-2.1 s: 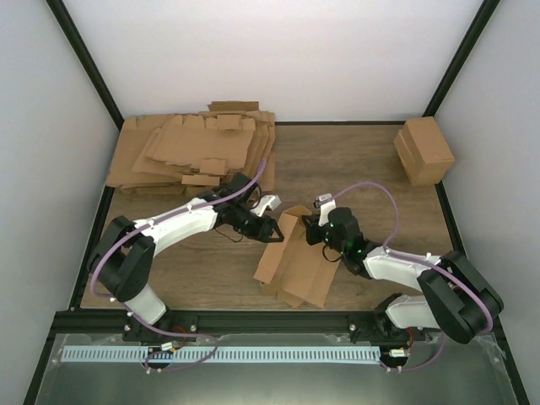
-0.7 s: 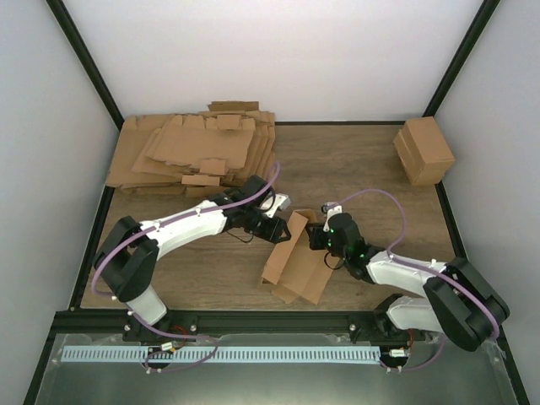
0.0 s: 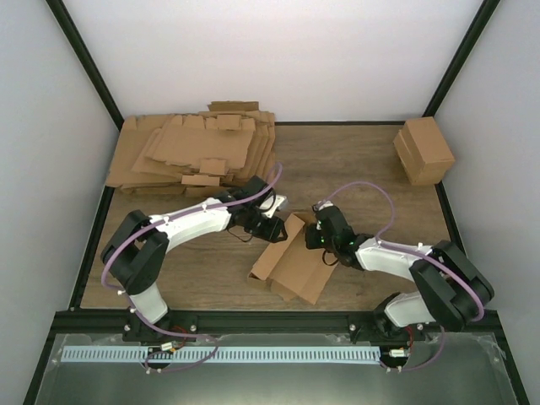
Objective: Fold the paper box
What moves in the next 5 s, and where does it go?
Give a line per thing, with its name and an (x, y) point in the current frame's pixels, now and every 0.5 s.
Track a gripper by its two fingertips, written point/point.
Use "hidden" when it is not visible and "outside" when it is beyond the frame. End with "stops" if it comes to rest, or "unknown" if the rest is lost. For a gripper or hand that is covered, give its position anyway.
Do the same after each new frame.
brown cardboard box: (294, 258) (295, 256) (294, 255) (293, 258) (291, 264) (289, 266) (289, 266) (296, 262) (301, 257) (295, 252) (282, 247)
robot's left gripper: (277, 235)/(286, 238) (275, 232)/(284, 234) (275, 231)/(284, 233) (276, 232)/(284, 234) (278, 231)/(286, 232) (280, 226)/(288, 228) (280, 227)/(288, 229) (281, 229)/(289, 230) (281, 224)/(292, 226) (281, 219)/(290, 220) (277, 211)/(289, 212)
robot's right gripper: (307, 229)/(308, 229) (297, 230)/(306, 229) (317, 209)/(330, 210) (305, 208)/(312, 208) (304, 226)/(311, 225) (309, 222)/(319, 219) (308, 229)/(318, 226) (302, 232)/(311, 229) (297, 230)/(307, 225) (290, 220)/(298, 215) (295, 214)/(296, 214)

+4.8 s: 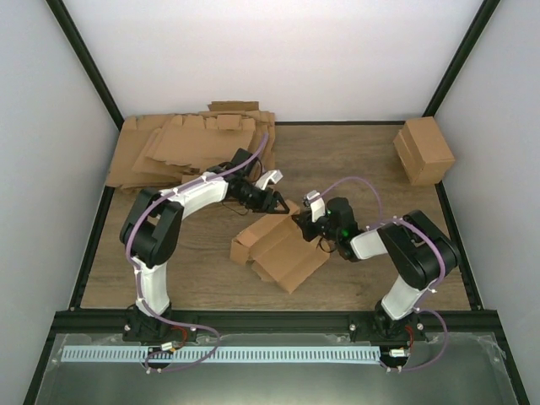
brown cardboard box: (282, 247) (281, 246) (275, 236) (273, 204) (271, 195) (268, 184) (264, 212) (271, 215) (277, 218) (287, 205) (311, 179)
robot's left gripper: (278, 211)/(288, 212) (275, 210)/(289, 211) (247, 186)/(272, 190) (229, 214)/(251, 210) (239, 216)/(252, 214) (245, 181)/(246, 181) (243, 201)/(246, 202) (249, 209)/(256, 210) (256, 209)/(256, 209) (259, 205)/(260, 205) (289, 172)/(290, 172)
robot's right gripper: (293, 216)/(294, 216) (295, 214)/(299, 212) (297, 208)/(298, 207) (302, 192)/(303, 192) (303, 194)/(303, 194) (290, 211)/(301, 214) (290, 224)/(302, 224) (299, 216)/(314, 214) (328, 191)/(359, 193) (341, 179)/(372, 186) (353, 168)/(382, 176)

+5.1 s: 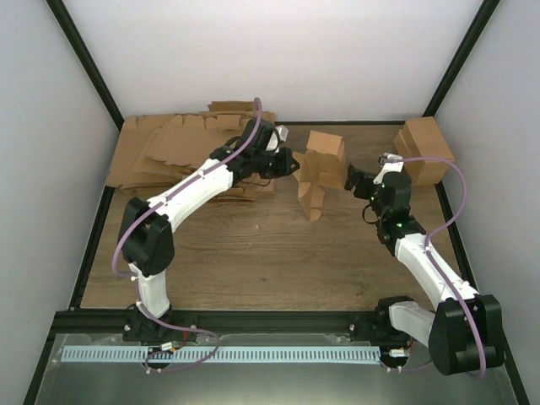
brown cardboard box: (320, 170) (342, 159) (352, 144) (351, 143) (345, 149) (338, 155) (313, 164) (308, 177) (301, 200) (298, 203) (298, 204)
robot's left gripper: (297, 166)/(297, 165) (317, 155)/(318, 155) (324, 140)/(325, 140) (322, 141)/(323, 141) (320, 143)/(321, 142) (305, 153)/(306, 153) (290, 160)/(291, 159) (286, 170)/(286, 170) (277, 191)/(278, 190) (275, 197)/(277, 196) (275, 197)/(278, 196)
robot's right gripper: (351, 166)/(380, 172) (361, 152)/(393, 156) (374, 139)/(406, 143) (381, 130)/(412, 136) (379, 130)/(411, 135) (365, 145)/(396, 148) (349, 157)/(373, 158) (343, 159)/(364, 160) (328, 184)/(344, 188) (326, 192)/(340, 197) (320, 187)/(333, 193)

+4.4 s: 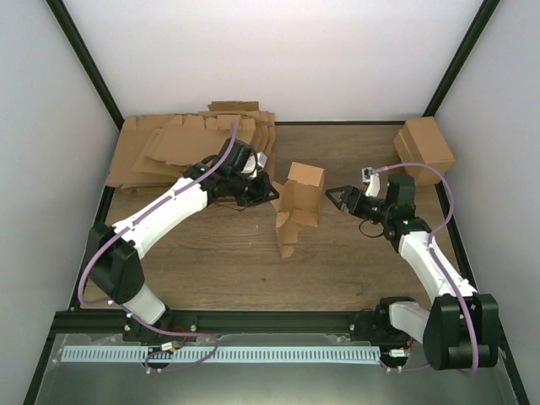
robot's left gripper: (276, 196)/(278, 196) (275, 197)/(277, 196) (276, 198)/(279, 197) (274, 193)/(290, 189) (268, 178)/(278, 174) (281, 187)/(288, 184) (283, 188)/(289, 185) (282, 188)/(289, 185) (269, 179)/(281, 175) (268, 190)/(279, 188) (270, 188)/(279, 184)
robot's right gripper: (326, 192)/(340, 198) (322, 187)/(335, 193) (316, 185)/(329, 192) (316, 187)/(328, 192) (316, 189)/(328, 193) (316, 190)/(328, 194) (320, 191)/(335, 194) (333, 181)/(353, 180) (305, 176)/(319, 162) (294, 194)/(304, 180) (300, 192)/(309, 177)

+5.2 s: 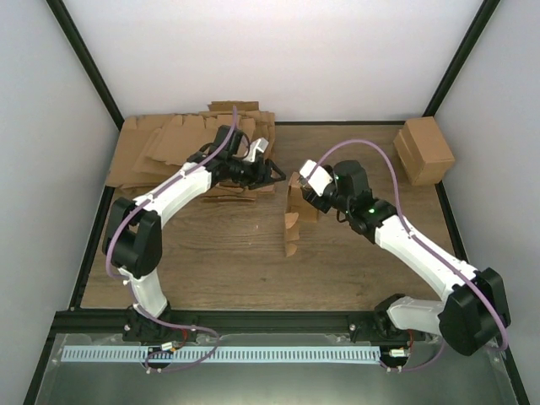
brown cardboard box: (301, 206) (301, 206) (302, 205) (303, 205) (304, 205) (305, 205) (306, 205) (304, 203) (295, 197) (286, 191) (284, 198)
robot's left gripper: (273, 181)/(284, 177) (280, 178)/(289, 174) (287, 181)/(293, 178) (288, 180)/(294, 178) (290, 181)/(295, 179) (291, 182)/(296, 180) (293, 180)/(298, 178) (293, 180)/(298, 178) (293, 180)/(298, 178) (277, 164)/(291, 158) (183, 151)/(205, 139)
robot's right gripper: (302, 188)/(314, 171) (311, 175)/(335, 166) (311, 192)/(326, 193) (312, 189)/(330, 191) (311, 187)/(323, 189) (310, 187)/(330, 187) (309, 192)/(328, 175) (315, 200)/(322, 177) (310, 181)/(315, 165) (308, 167)/(309, 165) (305, 190)/(306, 190)

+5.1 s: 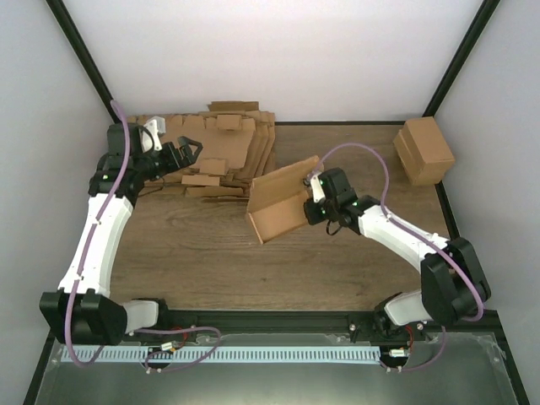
brown cardboard box: (284, 201) (281, 213) (278, 214) (279, 214) (278, 212) (279, 216) (279, 218) stops
robot's left gripper: (177, 156)/(201, 145) (178, 183)/(203, 176) (188, 196)/(211, 190) (206, 213)/(229, 208) (217, 211)/(243, 210) (216, 206)/(242, 205) (232, 211)/(251, 212) (238, 214)/(251, 213) (246, 217)/(252, 216) (252, 222)/(257, 221) (249, 217)/(256, 217)
robot's right gripper: (305, 207)/(306, 207) (303, 232)/(307, 232) (302, 230)/(311, 230) (303, 225)/(309, 224) (295, 216)/(320, 210) (308, 195)/(334, 189) (300, 200)/(324, 193) (299, 190)/(320, 183) (302, 198)/(311, 195) (299, 210)/(308, 209) (299, 205)/(310, 205)

